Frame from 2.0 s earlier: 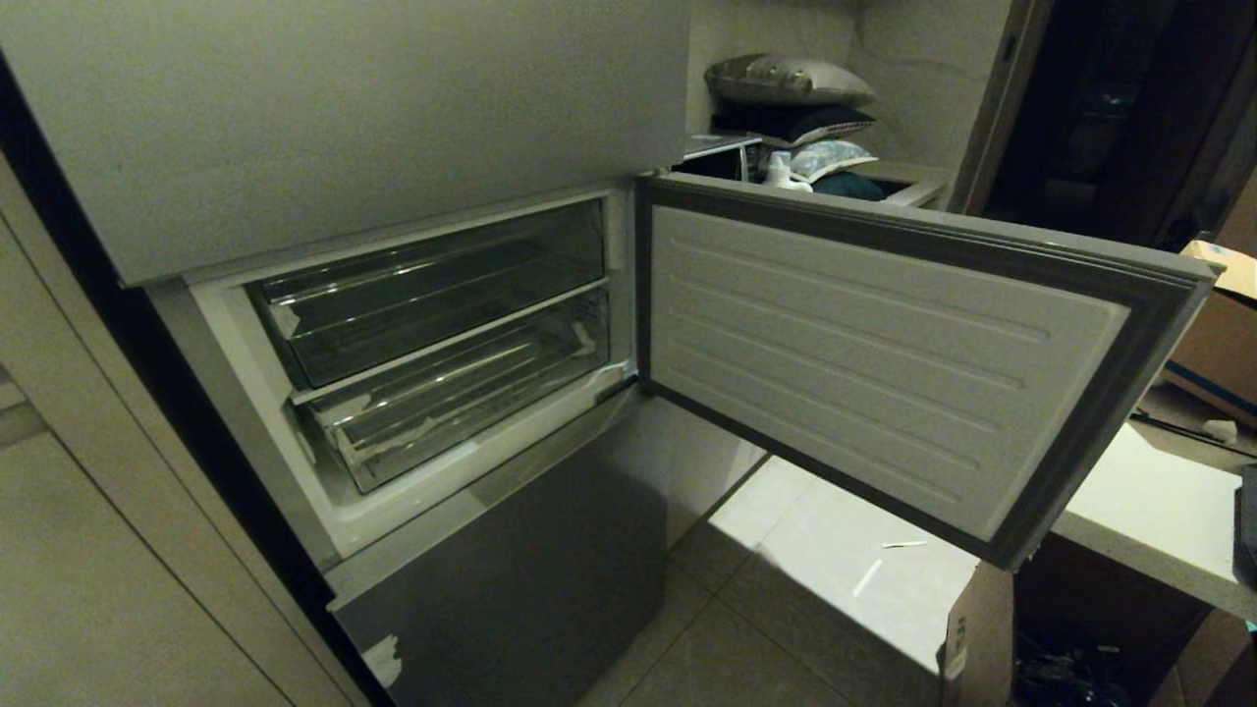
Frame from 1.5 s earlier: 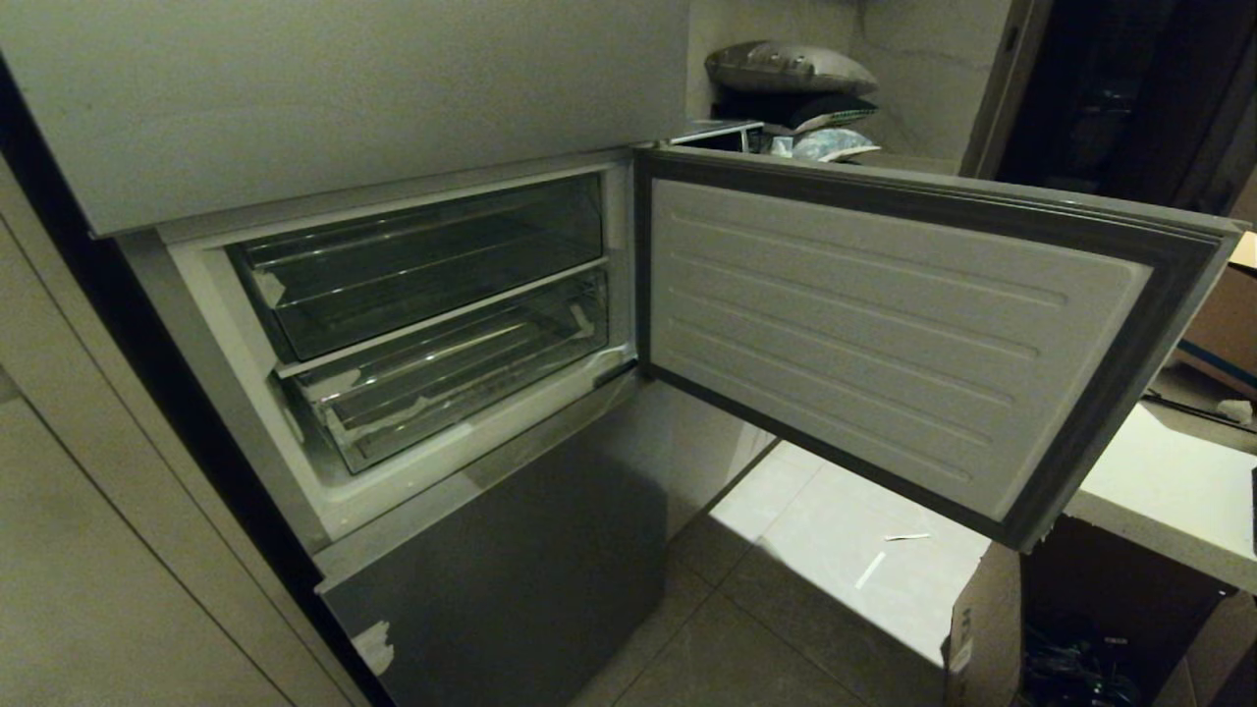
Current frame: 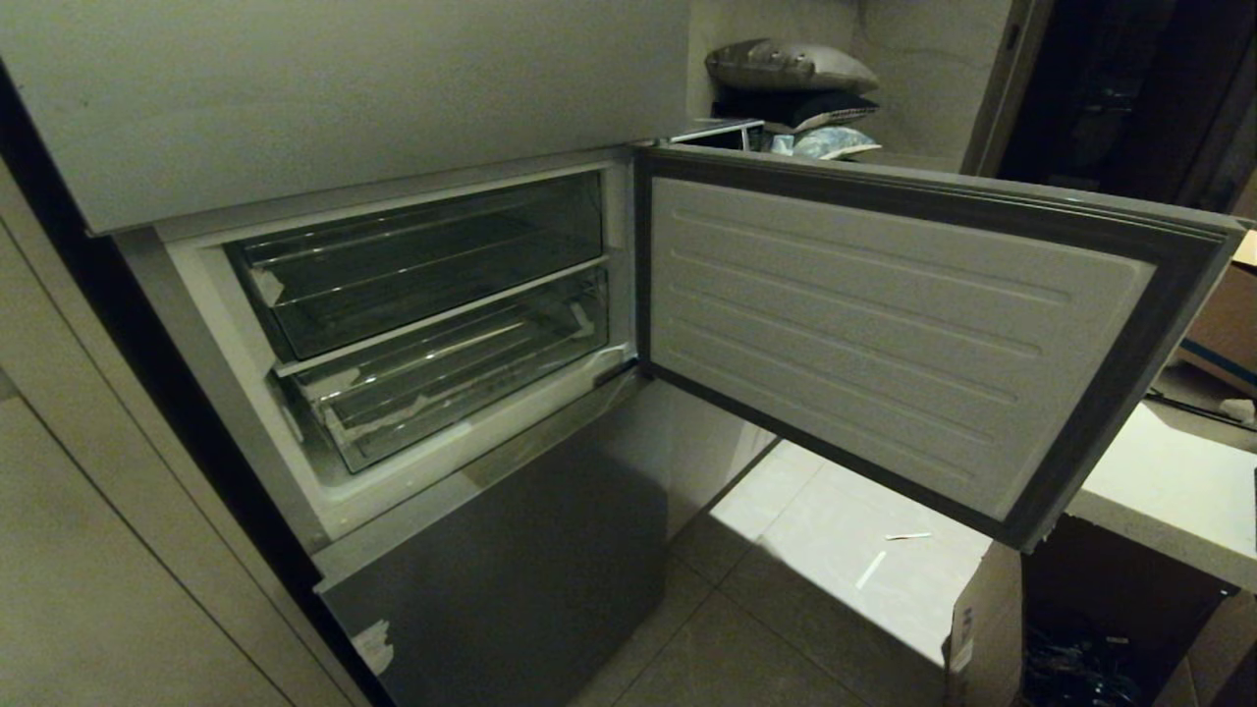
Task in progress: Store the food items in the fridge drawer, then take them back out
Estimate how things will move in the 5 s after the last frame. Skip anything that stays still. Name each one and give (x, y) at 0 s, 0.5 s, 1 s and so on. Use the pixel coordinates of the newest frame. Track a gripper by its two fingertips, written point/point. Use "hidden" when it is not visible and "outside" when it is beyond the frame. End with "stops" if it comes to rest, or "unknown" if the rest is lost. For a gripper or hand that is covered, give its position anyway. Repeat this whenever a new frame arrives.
silver fridge door with large tape tab: (907, 326) (907, 326) (907, 326) (907, 326) (907, 326) (907, 326) (907, 326) (907, 326) (907, 326) (909, 331) (908, 351)
robot's right gripper: outside outside (1253, 311)/(1255, 312) (1249, 293)/(1251, 294) (1216, 300)/(1218, 301) (1216, 325)/(1218, 326) outside outside (1211, 298)/(1212, 299) (1185, 321)/(1186, 321) (1183, 351)/(1184, 351)

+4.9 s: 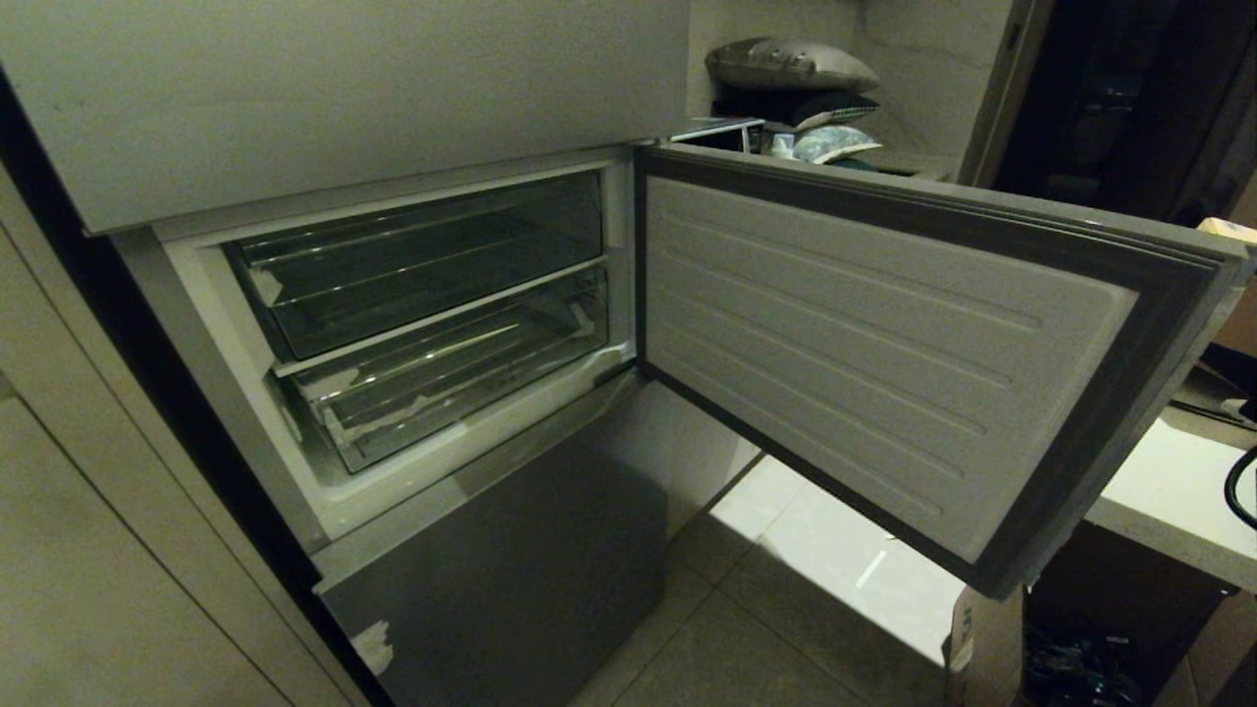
silver fridge door with large tape tab: (909, 348) (896, 375) (801, 416) (621, 426) (574, 422) (581, 423) (517, 418) (468, 405) (438, 388) (421, 368) (409, 344)
robot's left gripper: outside outside outside outside outside outside outside outside outside (220, 531)/(223, 534) (254, 465)/(257, 466)
robot's right gripper: (1186, 345)/(1187, 345) (1101, 378)/(1101, 379) (1047, 398)/(1048, 398) (893, 386)/(894, 386) (748, 333)/(750, 333) (670, 333)/(672, 333) (598, 321)/(600, 321) (533, 316)/(535, 316) (516, 303)/(518, 302) (517, 311)/(519, 311) (544, 317)/(546, 317)

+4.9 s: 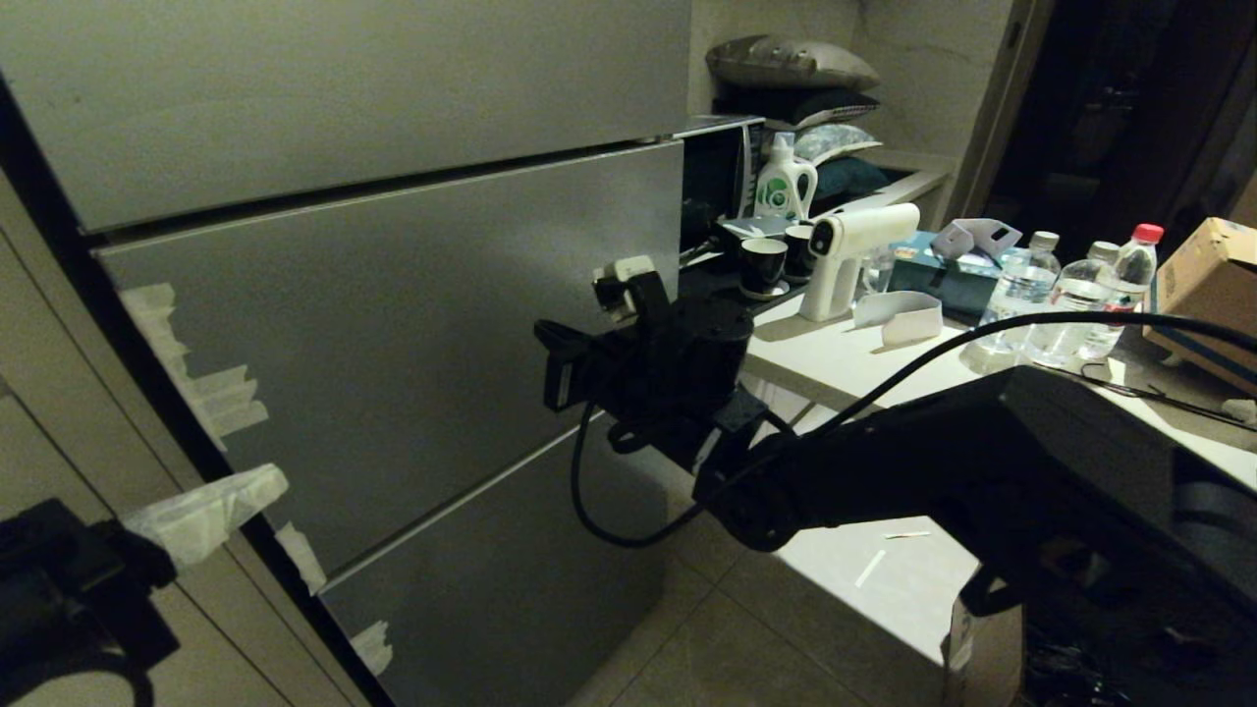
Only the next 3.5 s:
robot's left gripper: (264, 463)/(267, 464) (93, 548)/(98, 549) outside outside outside outside stops
robot's right gripper: (538, 321)/(540, 321) (674, 243)/(676, 243) outside outside outside outside stops

